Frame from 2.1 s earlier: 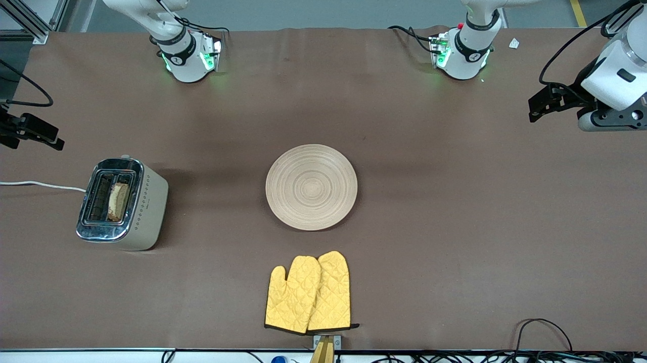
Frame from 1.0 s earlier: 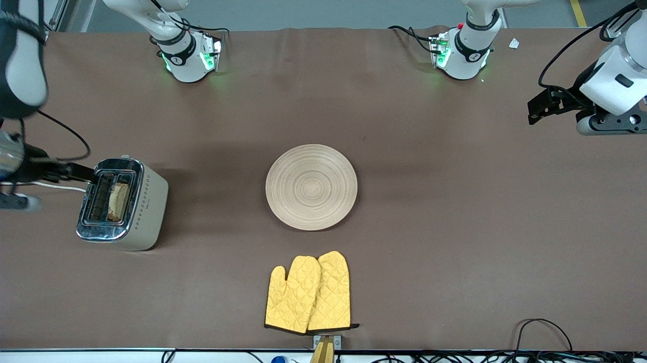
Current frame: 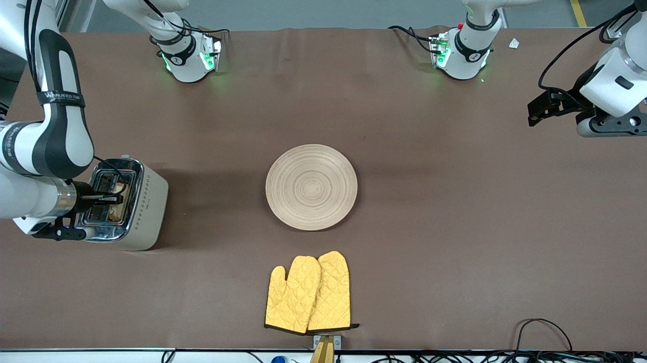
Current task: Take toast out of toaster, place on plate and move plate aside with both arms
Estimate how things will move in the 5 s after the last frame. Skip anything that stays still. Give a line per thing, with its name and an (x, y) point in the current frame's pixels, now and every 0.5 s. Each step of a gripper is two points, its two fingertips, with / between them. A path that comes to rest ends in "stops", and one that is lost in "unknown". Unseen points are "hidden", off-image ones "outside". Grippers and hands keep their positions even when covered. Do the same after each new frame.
slice of toast: (122, 203) (119, 195) (175, 192) (249, 190) (300, 190) (301, 192) (294, 194) stops
robot's left gripper: (532, 122)/(575, 121) (532, 122)/(575, 121) (532, 122)/(575, 121) (532, 122)/(575, 121) (532, 122)/(575, 121) (532, 122)/(575, 122) (503, 143)/(541, 145) (441, 175)/(471, 182) (404, 188)/(423, 199) (377, 192)/(387, 201) (353, 189)/(360, 195)
robot's right gripper: (112, 198)/(120, 199) (109, 191)/(111, 192) (156, 176)/(157, 176) (256, 182)/(257, 182) (303, 188)/(304, 188) (289, 190)/(296, 190) (237, 199)/(263, 199) (155, 197)/(186, 198) (82, 183)/(114, 181) (37, 151)/(74, 150) (23, 141)/(63, 140)

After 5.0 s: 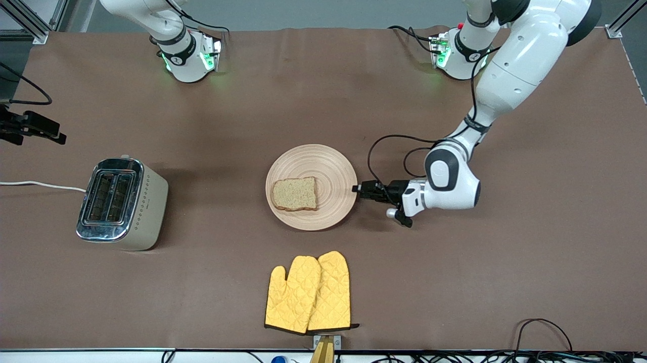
slice of toast: (294, 194) (296, 196) (298, 201) (339, 218) (400, 227) (438, 229) (446, 230) stops
round wooden plate: (311, 187) (312, 189) (314, 194) (357, 210) (417, 218) (454, 220) (462, 220) stops
robot's left gripper: (352, 189)/(360, 194) (349, 189)/(352, 192) (353, 196)/(354, 197) (389, 211)/(390, 211) (472, 215)/(472, 216) (501, 216)/(501, 216) (505, 216)/(505, 216) (508, 218)/(510, 220) (528, 220)/(541, 227) (528, 209)/(554, 214) (514, 181)/(553, 185)

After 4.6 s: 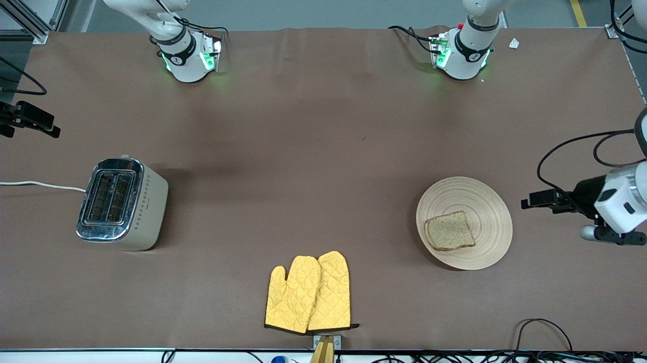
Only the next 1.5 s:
robot's left gripper: (523, 204)/(552, 208) (519, 175)/(560, 178) (535, 132)/(579, 133) (533, 112)/(577, 113)

